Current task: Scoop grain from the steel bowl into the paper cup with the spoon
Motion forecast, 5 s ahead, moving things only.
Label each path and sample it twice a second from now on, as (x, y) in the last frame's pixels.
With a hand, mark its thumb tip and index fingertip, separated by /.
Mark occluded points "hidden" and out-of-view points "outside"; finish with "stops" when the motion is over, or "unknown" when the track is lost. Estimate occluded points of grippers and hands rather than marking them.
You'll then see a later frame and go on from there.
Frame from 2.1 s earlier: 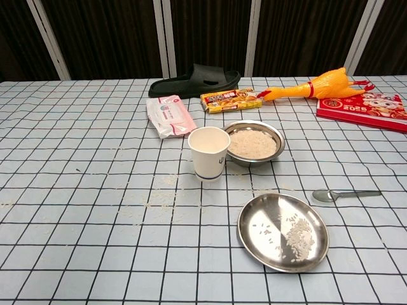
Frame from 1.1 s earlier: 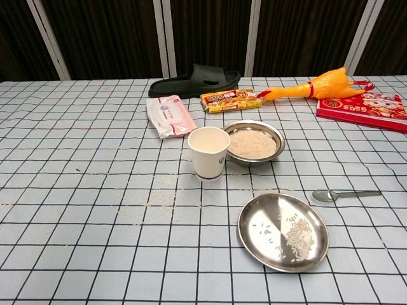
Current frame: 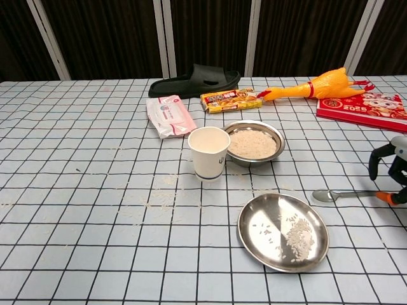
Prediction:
translucent gray plastic spoon: (342, 195) (342, 195) (342, 195) (342, 194) (343, 185) (348, 148) (327, 122) (293, 122) (278, 124) (270, 130) (266, 135)
five-fingered robot hand: (377, 194)/(373, 179) (372, 197)/(369, 182) (370, 198)/(368, 186) (369, 198)/(368, 190) (371, 192)/(371, 185) (376, 151)/(377, 144) (352, 119)/(353, 112) (316, 115)/(316, 109) (301, 118)/(299, 111) (292, 124)/(290, 117) (287, 132)/(285, 125)

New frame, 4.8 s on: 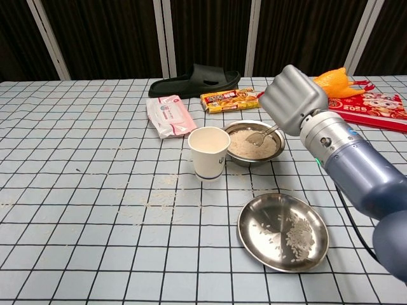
translucent gray plastic spoon: (268, 132) (266, 138) (271, 136) (274, 134) (276, 135) (272, 129) (261, 118) (238, 126) (231, 130) (224, 130) (219, 127)
five-fingered robot hand: (287, 128)/(286, 121) (288, 136)/(286, 128) (295, 134)/(296, 128) (301, 132)/(302, 125) (304, 136)/(304, 128) (301, 131)/(302, 124) (293, 119)/(294, 112) (272, 126)/(273, 119) (262, 129)/(263, 121) (256, 124)/(255, 116) (250, 120)/(247, 111)

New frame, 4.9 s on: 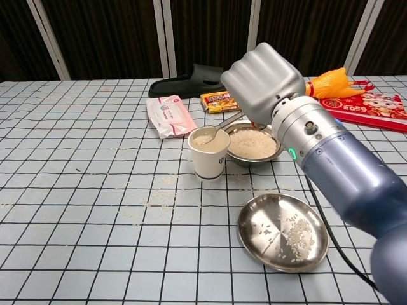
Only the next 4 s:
translucent gray plastic spoon: (219, 126) (219, 131) (222, 126) (223, 123) (267, 108) (300, 164) (314, 216) (308, 232) (307, 240)
five-fingered robot hand: (251, 120)/(248, 111) (247, 122)/(243, 112) (251, 115)/(248, 106) (253, 111)/(251, 103) (296, 106)/(296, 96) (333, 163)/(332, 153) (349, 213)/(347, 204) (351, 226)/(337, 200) (364, 229)/(327, 168)

